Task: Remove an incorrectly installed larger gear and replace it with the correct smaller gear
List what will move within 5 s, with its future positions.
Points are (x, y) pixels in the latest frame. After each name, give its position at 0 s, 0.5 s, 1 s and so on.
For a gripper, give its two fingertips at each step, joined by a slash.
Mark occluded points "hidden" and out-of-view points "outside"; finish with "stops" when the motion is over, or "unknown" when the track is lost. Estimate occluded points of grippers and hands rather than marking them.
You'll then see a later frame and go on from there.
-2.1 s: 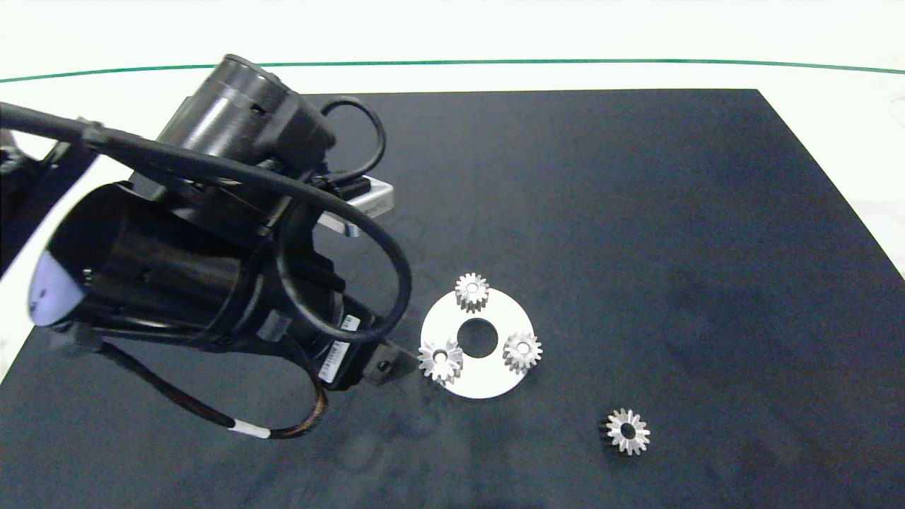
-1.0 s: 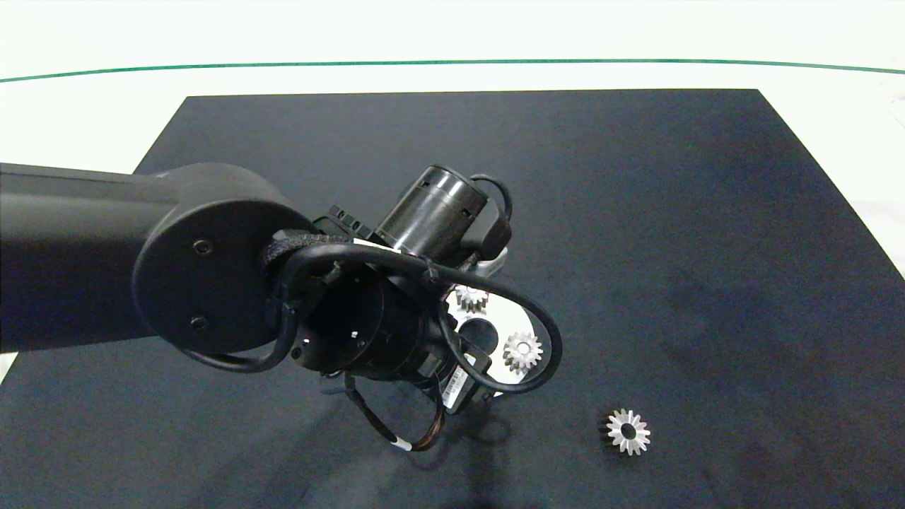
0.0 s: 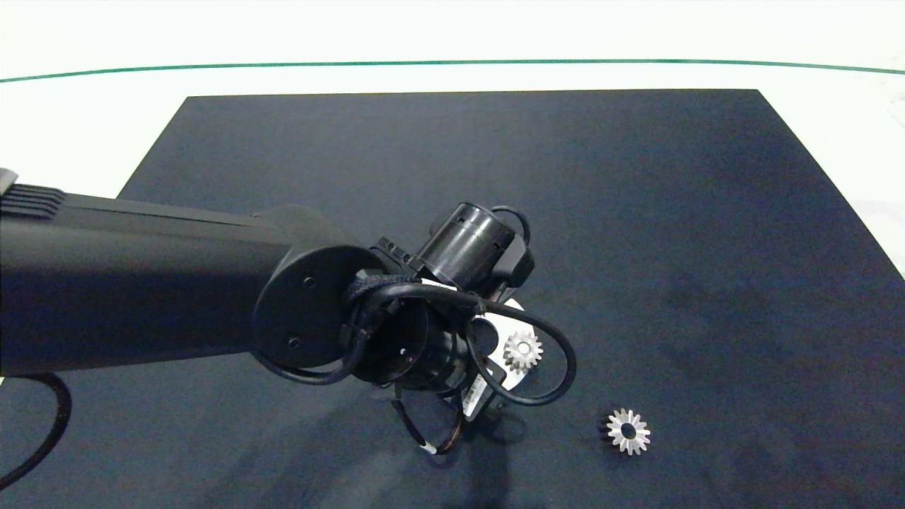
robot's left gripper: (435, 344)/(498, 399) (440, 348)/(493, 394) (444, 353)/(485, 391) (434, 356)/(464, 386) (438, 362)/(459, 382) (440, 363)/(453, 377) (433, 360)/(447, 374) (418, 341)/(432, 355) (356, 356)/(371, 369) (307, 369)/(372, 426) (290, 366)/(357, 421)

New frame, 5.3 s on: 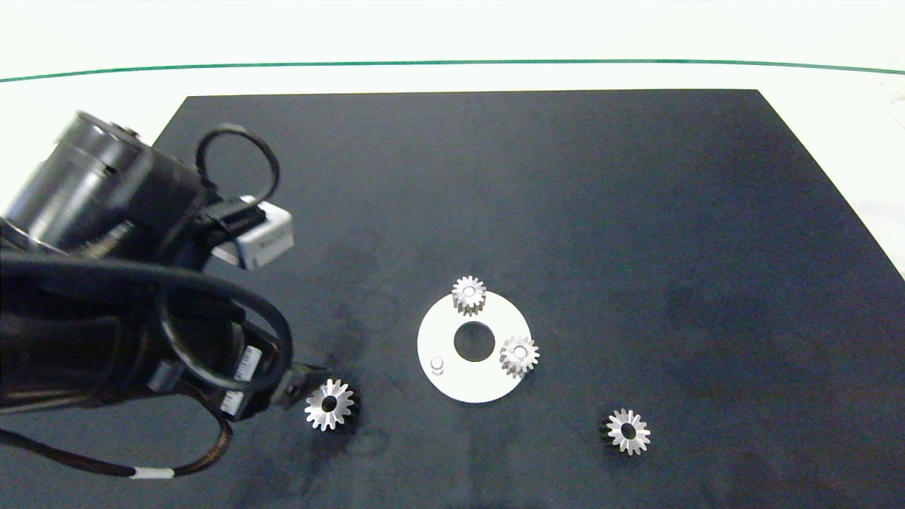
small silver gear: (626, 431) (626, 431) (626, 431) (626, 431) (626, 431) (626, 431) (625, 430) (624, 430) (624, 430) (609, 397) (550, 353)
robot's left gripper: (244, 325)/(324, 376) (11, 264)/(142, 278) outside outside outside outside outside outside outside outside outside
robot's right gripper: outside (886, 497)/outside (728, 462)/(759, 358) (643, 453)/(673, 358) (613, 451)/(639, 375) (604, 454)/(624, 393) (608, 447)/(623, 400) (611, 443)/(622, 410) (617, 443)/(623, 424) (607, 408)/(611, 393) (535, 340)/(540, 325)

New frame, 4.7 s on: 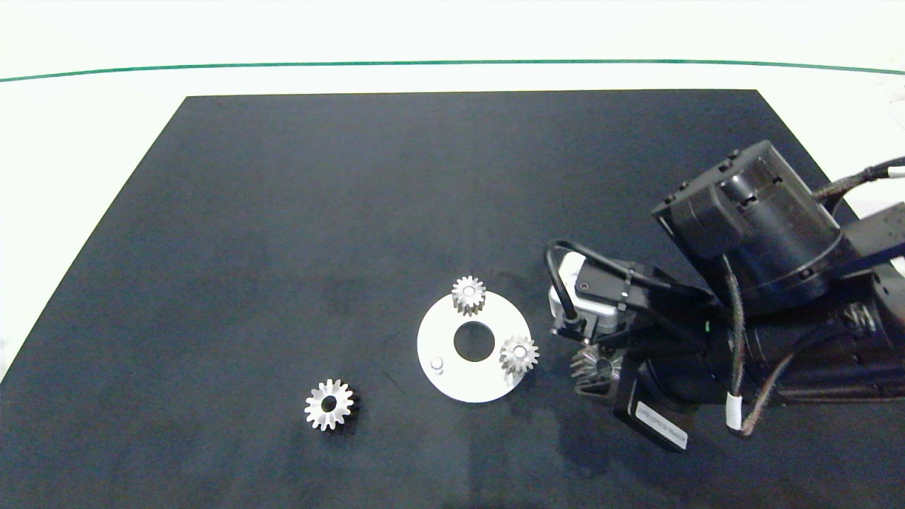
small silver gear: (595, 370) (510, 339) hidden hidden hidden hidden hidden hidden hidden hidden hidden
robot's right gripper: (586, 369)/(591, 353) (501, 339)/(507, 324) (473, 376)/(477, 360) (473, 397)/(477, 381) (458, 362)/(465, 347) (436, 364)/(443, 349) (433, 368)/(441, 353) (432, 361)/(440, 347) stops

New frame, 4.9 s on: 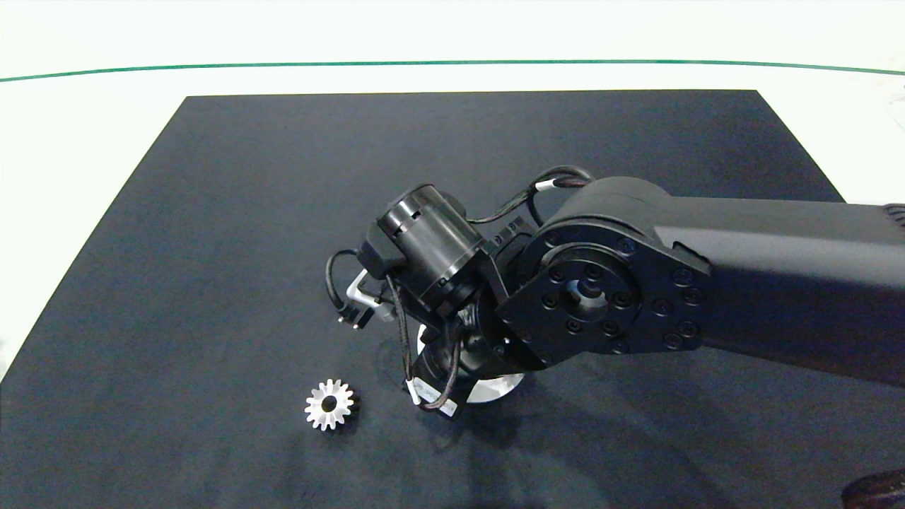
robot's right gripper: (433, 359)/(441, 346) (430, 363)/(438, 350) (425, 359)/(433, 347) (427, 361)/(435, 348) (426, 362)/(434, 349) (421, 367)/(429, 354) (422, 365)/(430, 352) (451, 385)/(457, 370) (479, 397)/(483, 381) (522, 430)/(525, 412) (492, 379)/(498, 362)

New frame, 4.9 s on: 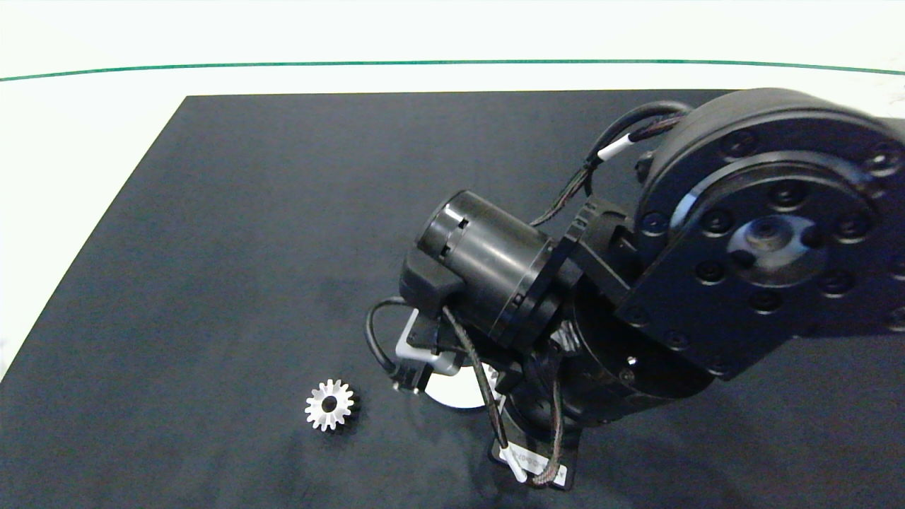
small silver gear: hidden (512, 379) (506, 410) (513, 428) (515, 432) stops
robot's right gripper: (512, 407)/(517, 388) (498, 383)/(505, 366) (503, 412)/(509, 395) (509, 435)/(515, 419) (510, 438)/(516, 421) (496, 485)/(529, 386) (496, 484)/(529, 385) (482, 479)/(522, 384) (475, 480)/(521, 392) (479, 475)/(522, 396) (485, 464)/(521, 400)

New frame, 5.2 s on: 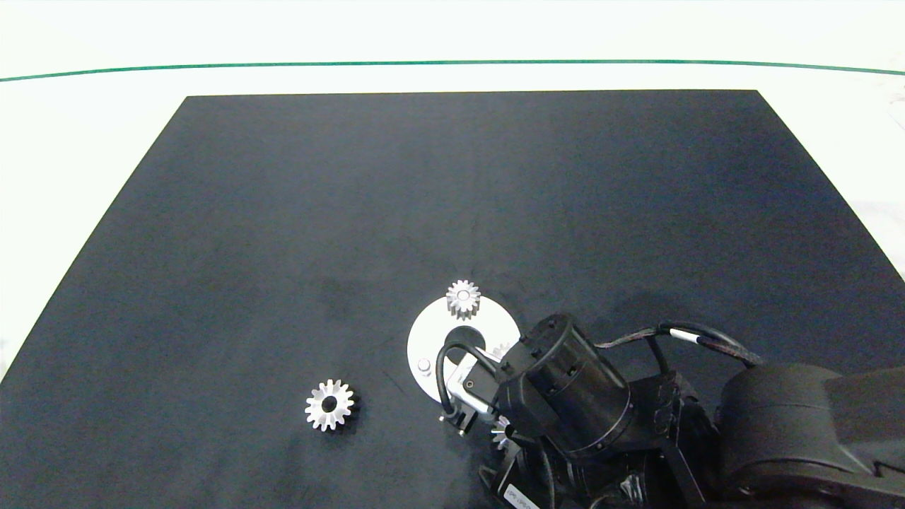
small silver gear: (512, 436) (512, 436) (509, 437) (493, 421) (465, 346) hidden hidden hidden hidden hidden hidden
robot's right gripper: (488, 460)/(521, 401) (493, 453)/(518, 408) (497, 448)/(515, 415) (482, 428)/(499, 393) (455, 359)/(474, 327) (421, 350)/(441, 318) (398, 362)/(418, 331) (405, 372)/(424, 341) stops

